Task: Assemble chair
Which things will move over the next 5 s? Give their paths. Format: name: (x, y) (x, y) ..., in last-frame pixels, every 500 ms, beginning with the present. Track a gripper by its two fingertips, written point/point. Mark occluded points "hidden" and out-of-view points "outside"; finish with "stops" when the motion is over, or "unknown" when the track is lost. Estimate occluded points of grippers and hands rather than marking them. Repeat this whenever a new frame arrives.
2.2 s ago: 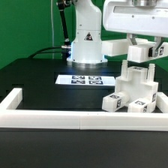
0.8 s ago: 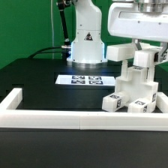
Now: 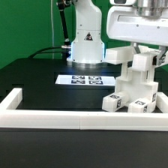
white chair back: (145, 56) (145, 57) (144, 62) (142, 67) (141, 74) (144, 74) (144, 74) (144, 74) (144, 74) (143, 73) (141, 73)
white chair seat with legs: (133, 91) (133, 91) (133, 91) (133, 91) (134, 89) (136, 86) (136, 86) (136, 86) (136, 86) (136, 87) (135, 89)
gripper: (141, 61)/(154, 63) (141, 63)/(154, 65) (141, 67)/(153, 69) (140, 72)/(152, 74) (135, 71)/(157, 75) (132, 70)/(159, 75) (133, 51)/(160, 54) (134, 47)/(163, 50) (133, 47)/(159, 50) (132, 58)/(156, 62) (129, 60)/(154, 64)

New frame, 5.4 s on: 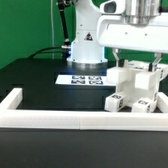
gripper: (123, 67)/(149, 71) (124, 69)/(153, 72) (127, 63)/(156, 65) (126, 39)/(153, 39) (124, 46)/(150, 46) (129, 52)/(154, 53) (131, 54)/(156, 54) (132, 54)/(157, 54) (135, 55)/(159, 55) (138, 59)/(160, 59) (139, 62)/(161, 62)

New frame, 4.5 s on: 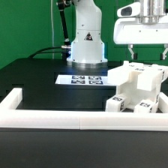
gripper: (138, 59)/(160, 59) (139, 62)/(161, 62) (141, 65)/(163, 65) (140, 66)/(163, 67) (140, 71)/(162, 72) (139, 73)/(161, 74) (139, 73)/(161, 75) (140, 73)/(162, 74) (142, 75)/(163, 77) (141, 76)/(161, 78) (138, 79)/(159, 81)

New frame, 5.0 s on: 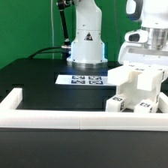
white cube nut with tags: hidden hidden hidden hidden hidden hidden (143, 61) (138, 52) (139, 51) (143, 50) (150, 49)
gripper: (138, 79)/(159, 81) (138, 81)/(158, 83) (143, 81)/(152, 82) (143, 81)/(152, 82) (143, 80)/(152, 81) (141, 63)/(151, 63) (139, 60)/(148, 60) (133, 51)/(143, 51) (133, 49)/(143, 49) (133, 49)/(144, 49) (143, 48)/(154, 48)

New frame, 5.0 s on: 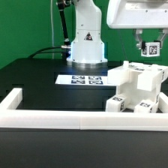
white cube nut with tags: (150, 49) (150, 50) (155, 55) (155, 57) (155, 58) (155, 59) (155, 59) (155, 60) (155, 62) stops
gripper: (143, 48)/(154, 48) (143, 50)/(154, 49) (149, 55)/(160, 54) (147, 56)/(159, 56) (147, 57)/(158, 57) (148, 57)/(159, 57) (147, 57)/(159, 57) (148, 58)/(160, 58) (149, 61)/(160, 61) stops

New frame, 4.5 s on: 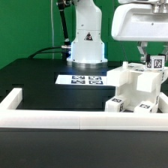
gripper: (148, 61)/(159, 61) (148, 61)/(159, 61) (148, 61)/(161, 62) (149, 61)/(161, 62) (150, 61)/(162, 62) (140, 61)/outside (140, 61)/outside (141, 61)/(165, 62) (148, 61)/(159, 62) (148, 61)/(160, 62) (149, 61)/(162, 62)

